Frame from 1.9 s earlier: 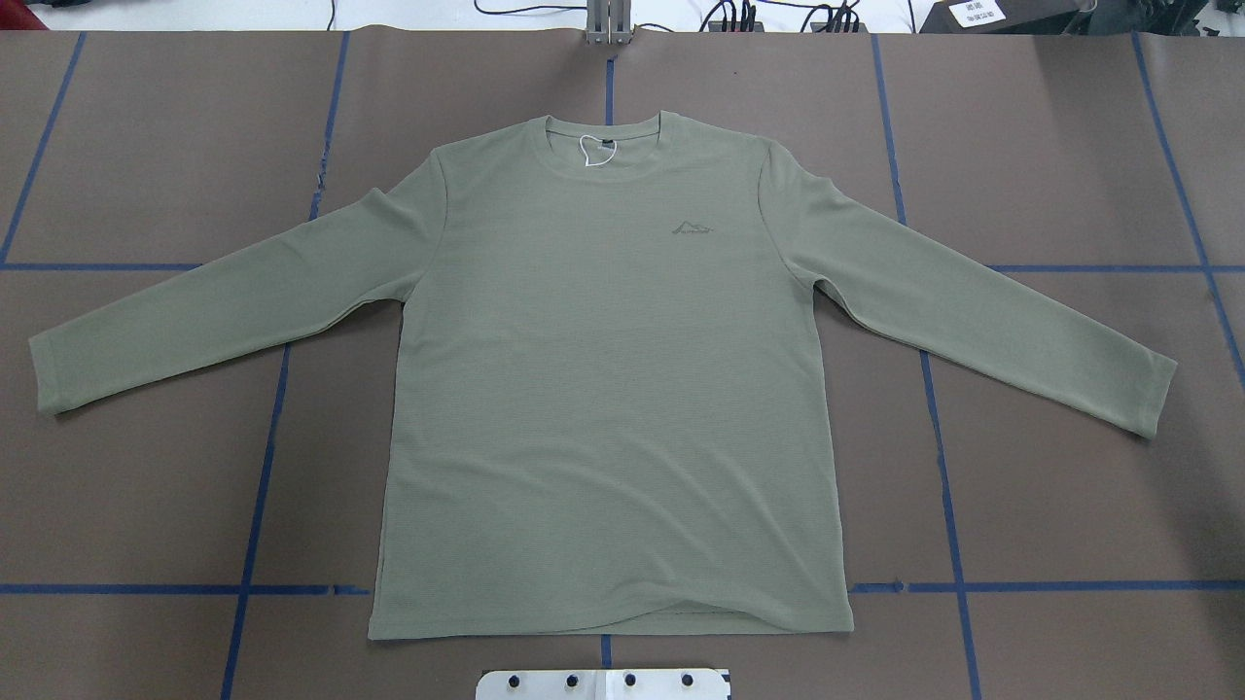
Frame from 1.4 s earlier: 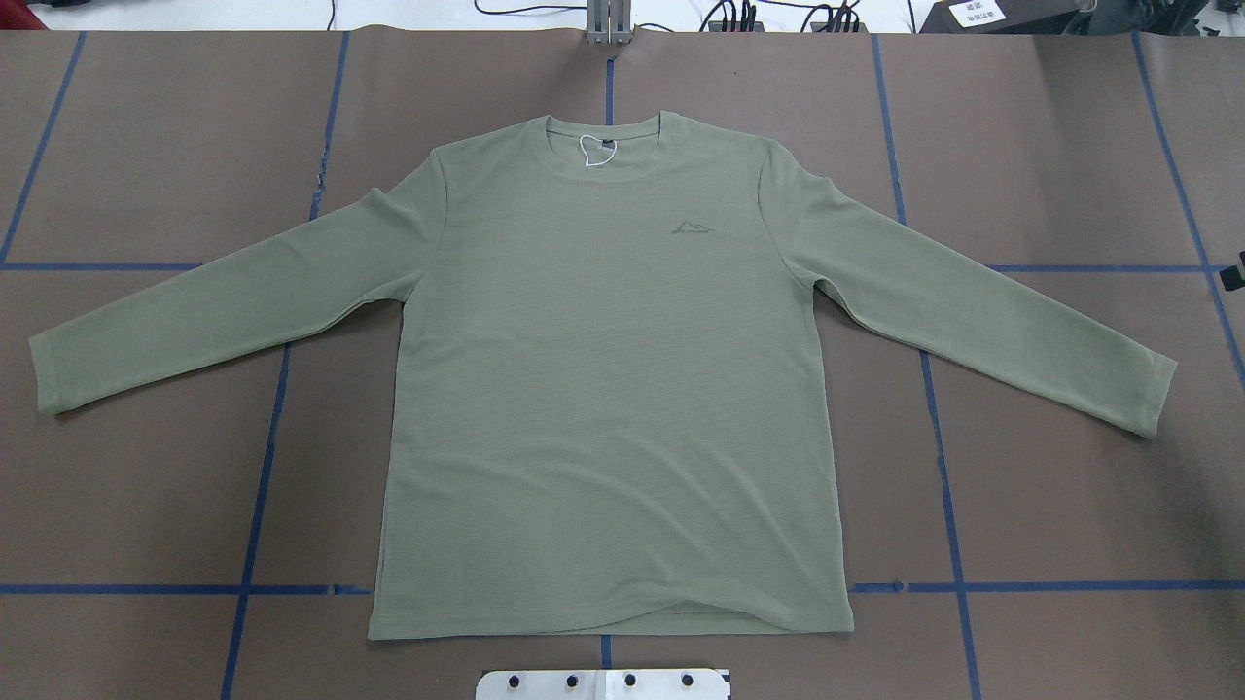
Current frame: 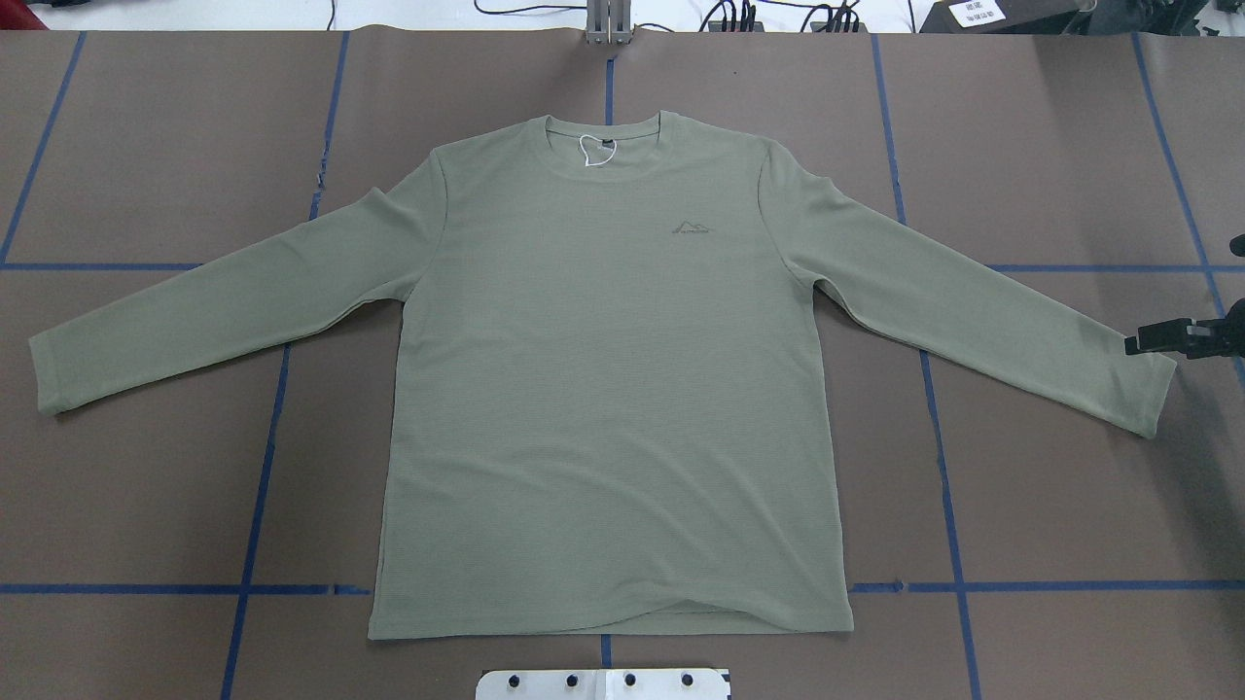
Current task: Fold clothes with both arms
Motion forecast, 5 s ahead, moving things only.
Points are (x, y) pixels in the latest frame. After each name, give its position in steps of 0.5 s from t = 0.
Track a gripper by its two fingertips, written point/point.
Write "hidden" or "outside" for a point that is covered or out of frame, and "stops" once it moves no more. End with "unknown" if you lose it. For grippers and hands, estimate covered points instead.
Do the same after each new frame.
green long-sleeve shirt: (607, 367) (607, 367) (607, 367) (607, 367) (607, 367) (607, 367) (606, 366) (594, 366) (583, 367) (579, 369) (574, 372)
robot's right gripper: (1126, 347)/(1183, 350) (1129, 354)/(1182, 357) (1129, 357)/(1178, 360) (1138, 359)/(1157, 360) (1141, 350)/(1144, 350) (1151, 340)/(1153, 340) (1135, 301)/(1138, 302) (1027, 183)/(1031, 183) (825, 111)/(829, 112) (580, 130)/(584, 131) (513, 203)/(516, 204)

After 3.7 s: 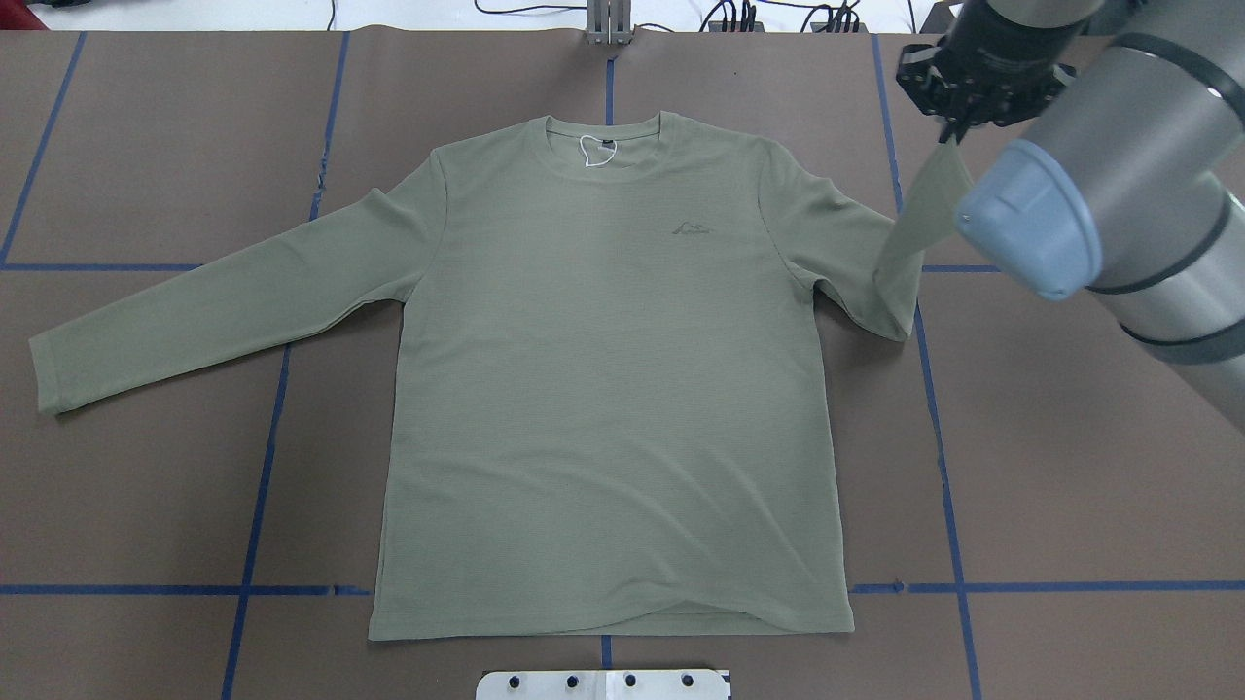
robot's left gripper: outside outside outside outside outside outside outside outside outside outside outside/(36, 324)
robot's right gripper: (941, 135)/(945, 136) (687, 108)/(691, 109) (534, 172)/(537, 173) (505, 214)/(509, 215) (486, 204)/(491, 205) (458, 173)/(489, 181) (453, 130)/(528, 149) (592, 107)/(673, 112) (856, 115)/(937, 102) (1032, 179)/(1111, 159) (1099, 222)/(1178, 202)

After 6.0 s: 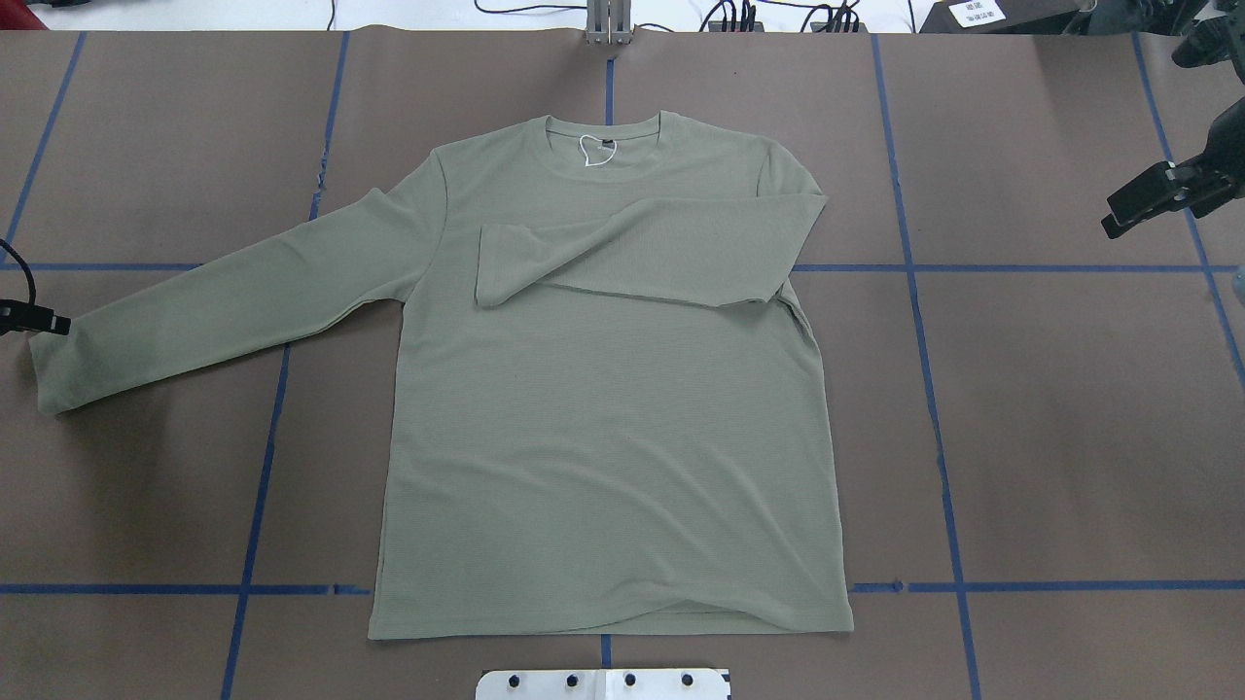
green long-sleeve shirt: (572, 373) (572, 373) (572, 373) (572, 373) (573, 373) (577, 374) (589, 375) (600, 379) stops
robot's left gripper: (25, 322)/(66, 326) (25, 326)/(65, 330) (28, 328)/(62, 332) (44, 330)/(52, 331) (56, 335)/(58, 335) (108, 286)/(110, 286) (250, 186)/(252, 186) (466, 152)/(468, 152) (673, 210)/(675, 209) (717, 254)/(719, 253) (736, 255)/(739, 253)
robot's right gripper: (1109, 231)/(1188, 211) (1110, 231)/(1189, 212) (1109, 231)/(1188, 212) (1108, 230)/(1187, 211) (1109, 231)/(1188, 212) (1161, 233)/(1240, 211) outside outside outside stops

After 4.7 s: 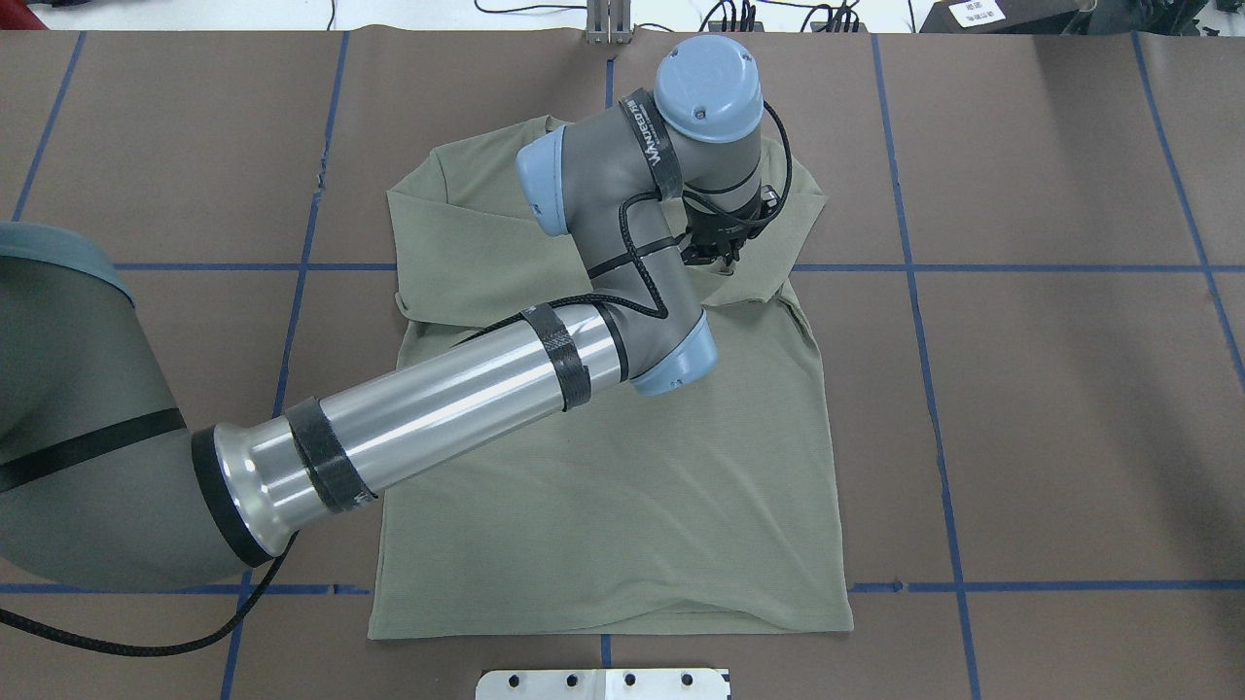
robot's left gripper: (728, 259)/(730, 258) (732, 258)/(760, 242) (718, 276)/(791, 248) (625, 268)/(701, 253) (490, 233)/(563, 231) (385, 200)/(452, 211) (331, 183)/(394, 199) stops
robot's right gripper: outside outside outside (1183, 211)/outside (942, 210)/(1026, 212) (746, 239)/(822, 243) (660, 257)/(725, 265) (662, 275)/(701, 283) (660, 283)/(691, 290) (674, 286)/(679, 287) (709, 300)/(713, 301)

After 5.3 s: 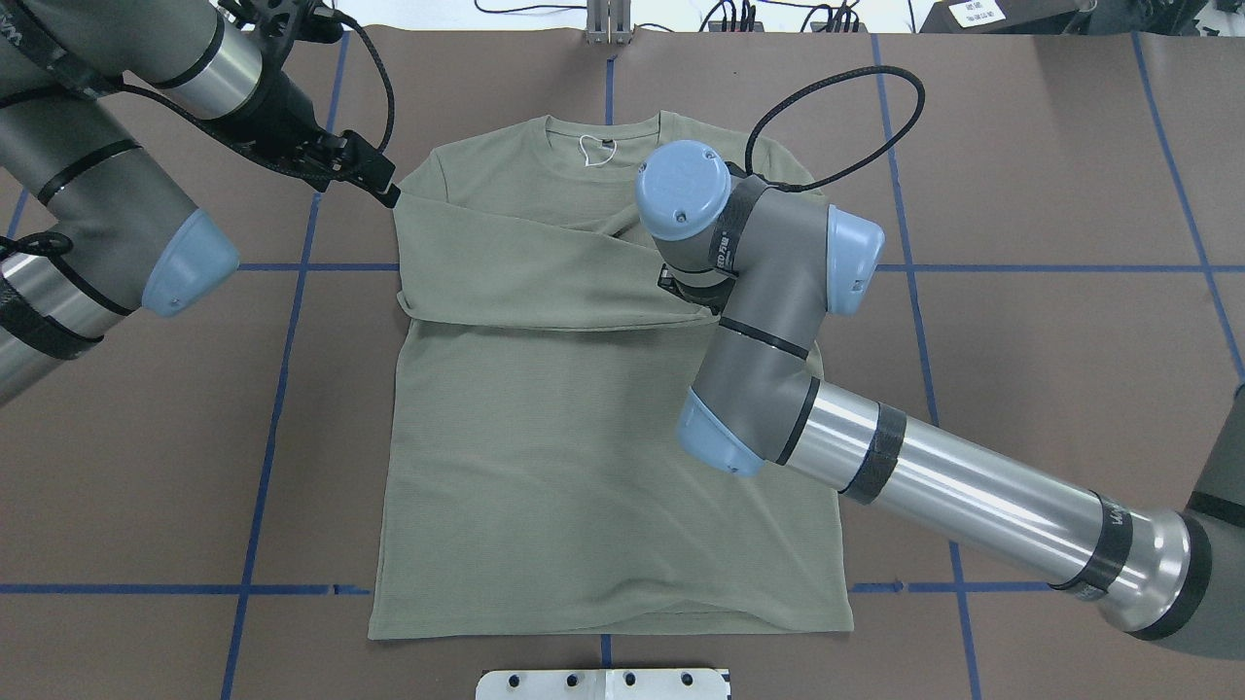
robot's left gripper: (331, 185)/(394, 201) (332, 186)/(395, 202) (330, 197)/(393, 214) (314, 270)/(385, 279) (303, 379)/(374, 378) (333, 501)/(399, 490) (358, 582)/(417, 569) (361, 609)/(415, 599) (381, 613)/(406, 608) (395, 616)/(397, 615) (408, 618)/(410, 617)
robot's right gripper: (719, 308)/(725, 309) (702, 322)/(741, 329) (709, 336)/(783, 342) (747, 386)/(829, 394) (776, 457)/(853, 471) (804, 489)/(877, 507) (805, 493)/(878, 511) (807, 494)/(879, 512) (808, 495)/(880, 513) (809, 499)/(881, 516) (809, 506)/(879, 532)

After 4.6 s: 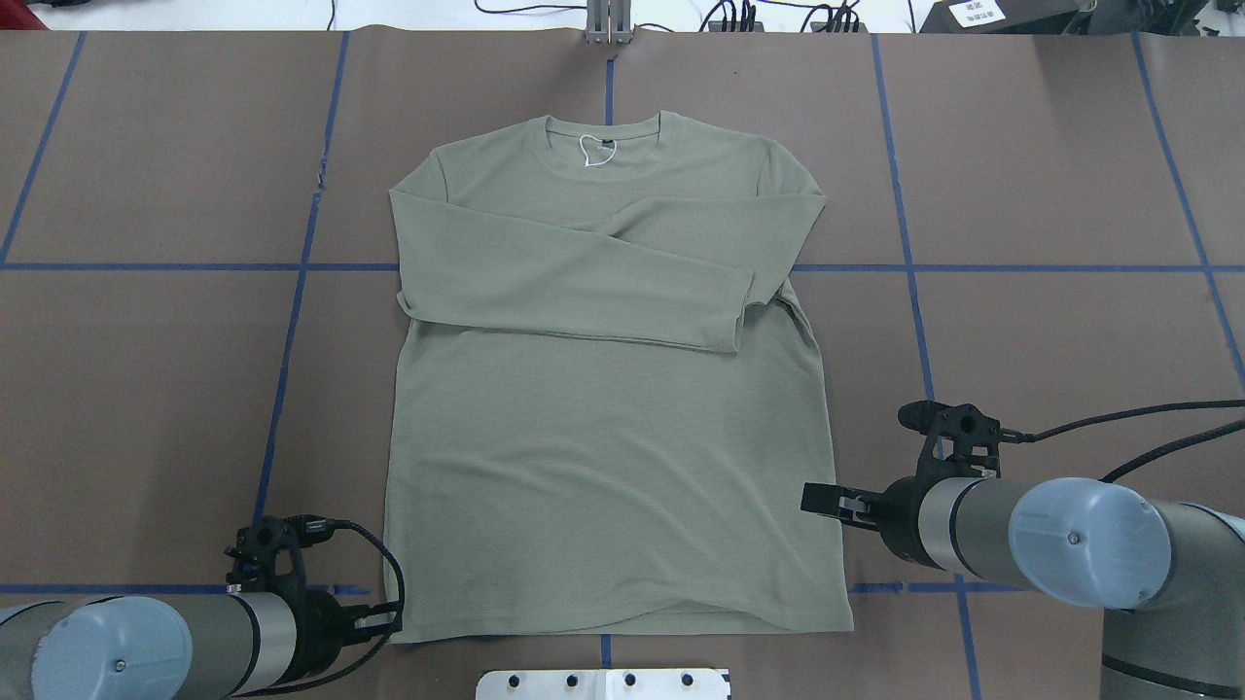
green long-sleeve shirt: (609, 381) (612, 381) (614, 381) (615, 381) (615, 381) (615, 381) (618, 388) (618, 433) (608, 451) (614, 369) (601, 344)
robot's left gripper: (396, 616)/(398, 616) (410, 617)/(412, 617) (415, 608)/(417, 608) (421, 604)/(423, 603) (424, 602)/(425, 601) (423, 602)/(425, 602) (421, 604)/(423, 604) (367, 676)/(370, 675) (361, 614)/(364, 613) (399, 350)/(401, 350) (377, 249)/(379, 249)
robot's right gripper: (809, 499)/(881, 517) (808, 510)/(877, 537) (802, 549)/(861, 569) (815, 581)/(866, 595) (824, 597)/(860, 606) (826, 604)/(853, 611) (845, 621)/(847, 621) (899, 655)/(901, 655) (896, 577)/(899, 577) (865, 366)/(868, 367) (810, 249)/(812, 249)

